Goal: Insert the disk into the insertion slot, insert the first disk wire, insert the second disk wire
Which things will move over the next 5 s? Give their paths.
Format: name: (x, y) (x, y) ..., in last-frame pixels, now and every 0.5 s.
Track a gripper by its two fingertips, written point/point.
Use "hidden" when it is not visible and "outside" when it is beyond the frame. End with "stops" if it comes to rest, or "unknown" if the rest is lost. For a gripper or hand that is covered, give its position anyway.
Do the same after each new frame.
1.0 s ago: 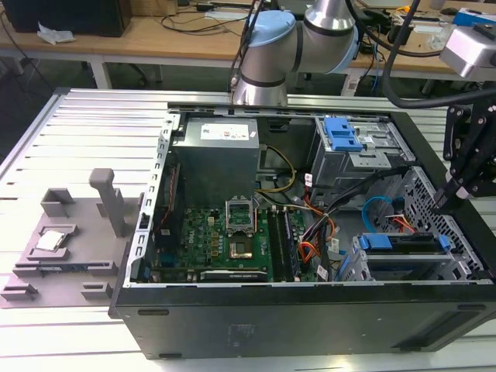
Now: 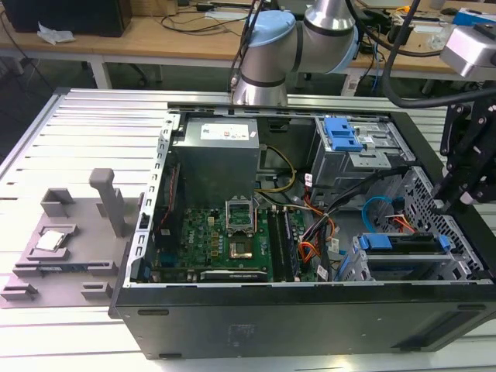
gripper: (448, 190)/(454, 198) (430, 187)/(439, 199) (412, 185)/(419, 197) (401, 187)/(408, 198) (399, 190)/(408, 202) (401, 193)/(406, 200) (402, 195)/(405, 199) (405, 200)/(408, 204) (406, 210)/(409, 214) (407, 216)/(410, 220) (413, 217)/(416, 221)

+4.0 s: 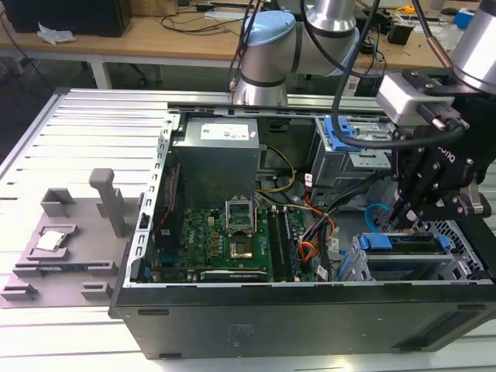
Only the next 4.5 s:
blue disk cable: (376, 215) (377, 215) (379, 215) (381, 216) (382, 216) (382, 216) stops
gripper: (406, 210)/(409, 214) (407, 216)/(410, 220) (413, 217)/(416, 221) (413, 219)/(416, 223) (413, 220)/(416, 224) (413, 222)/(416, 226) (413, 224)/(416, 228) (413, 224)/(416, 229) (421, 205)/(427, 212) (434, 192)/(435, 193)

